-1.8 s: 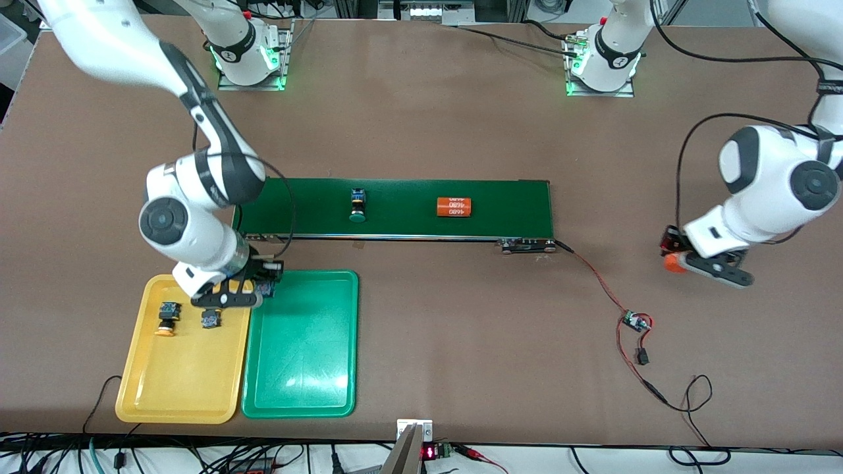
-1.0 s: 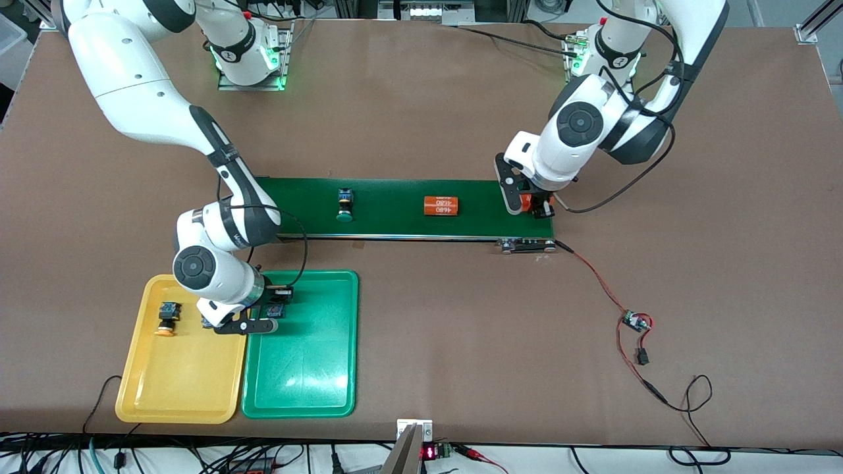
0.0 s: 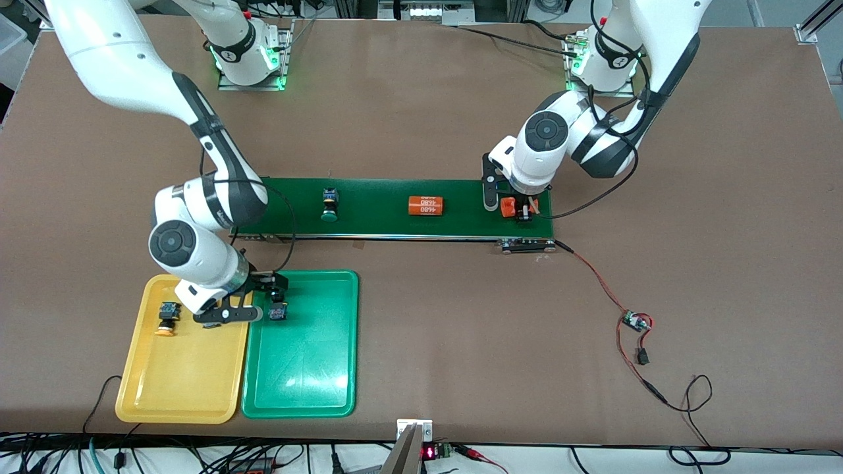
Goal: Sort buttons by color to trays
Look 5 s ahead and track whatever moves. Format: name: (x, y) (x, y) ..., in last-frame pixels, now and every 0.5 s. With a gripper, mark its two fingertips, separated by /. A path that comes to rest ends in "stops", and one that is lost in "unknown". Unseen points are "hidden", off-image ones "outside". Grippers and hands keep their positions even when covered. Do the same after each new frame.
orange cylinder: (425, 205) (417, 205) (409, 205) (400, 205) (392, 205) (384, 205) (376, 205) (368, 205) (360, 204) (351, 204) (344, 204)
orange cylinder: (519, 207) (513, 214) (504, 209) (494, 202) (486, 203) (478, 206) (470, 207) (462, 207) (454, 207) (446, 207) (439, 207)
green push button: (329, 205) (322, 205) (314, 205) (305, 206) (297, 208) (291, 209) (280, 223) (277, 254) (280, 290) (295, 312) (304, 318)
robot's left gripper: (515, 196)/(517, 218) (547, 216)/(562, 251) (605, 225)/(640, 255) (660, 223)/(708, 229) (712, 220)/(761, 213) (730, 210)/(782, 206) (734, 210)/(785, 204) (735, 210)/(785, 203) (729, 199)/(780, 193) stops
robot's right gripper: (243, 292)/(280, 290) (241, 249)/(278, 247) (266, 218)/(302, 217) (272, 210)/(307, 208) (275, 207)/(309, 206) (289, 207)/(301, 206) (278, 220)/(290, 220) (272, 251)/(286, 250) (271, 297)/(284, 296) (292, 318)/(305, 317) (283, 318)/(315, 315)

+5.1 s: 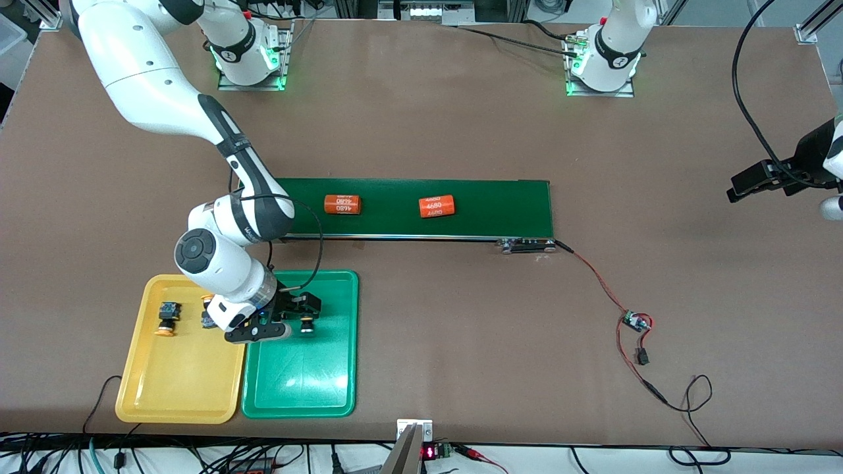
orange cylinder: (342, 204) (335, 204) (326, 204) (318, 204) (310, 204) (302, 204) (295, 204) (287, 203) (280, 203) (272, 203) (264, 203)
orange cylinder: (437, 207) (430, 207) (421, 205) (412, 205) (404, 205) (396, 205) (389, 205) (381, 205) (373, 205) (365, 205) (357, 205)
robot's right gripper: (279, 319)/(315, 315) (237, 315)/(277, 312) (128, 253)/(177, 253) (86, 182)/(140, 184) (87, 174)/(139, 176) (98, 173)/(148, 175) (106, 177)/(154, 178) (110, 185)/(158, 186) stops

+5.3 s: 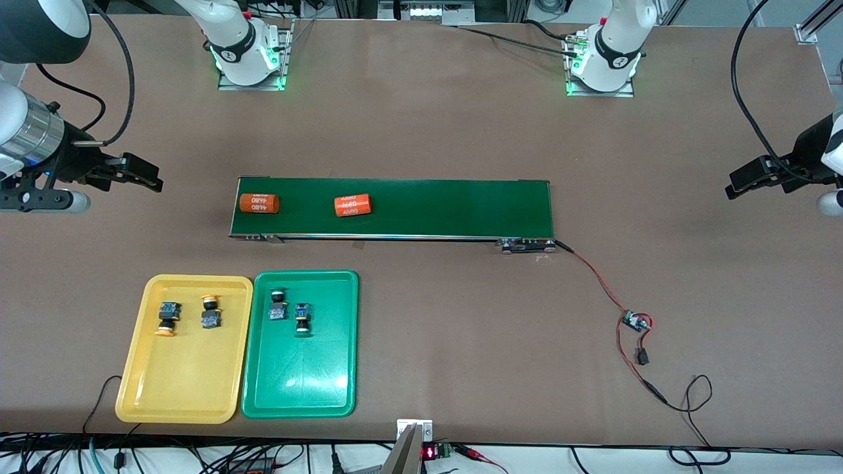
orange cylinder: (259, 203) (252, 204) (244, 206) (234, 209) (222, 212) (207, 215) (198, 217) stops
orange cylinder: (353, 205) (345, 205) (338, 205) (330, 205) (322, 205) (313, 205) (306, 204) (298, 204) (291, 204) (283, 204) (276, 204)

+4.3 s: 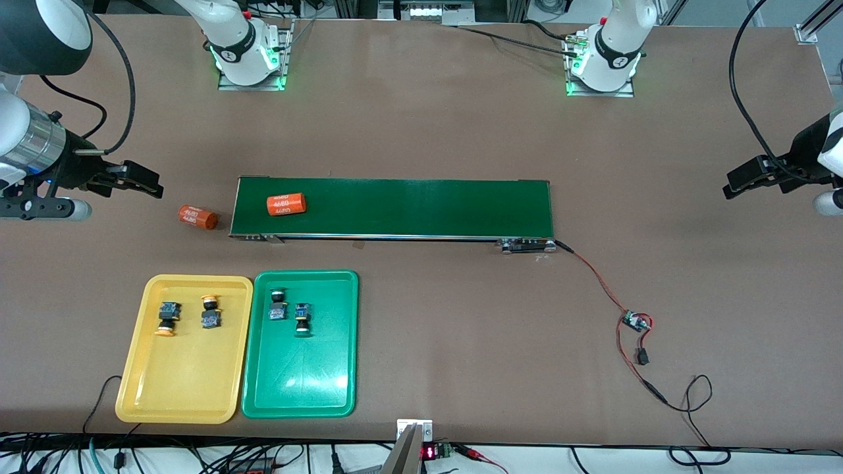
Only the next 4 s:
orange cylinder: (286, 204) (278, 204) (271, 204) (263, 204) (255, 204) (247, 203) (238, 203) (226, 205) (210, 243)

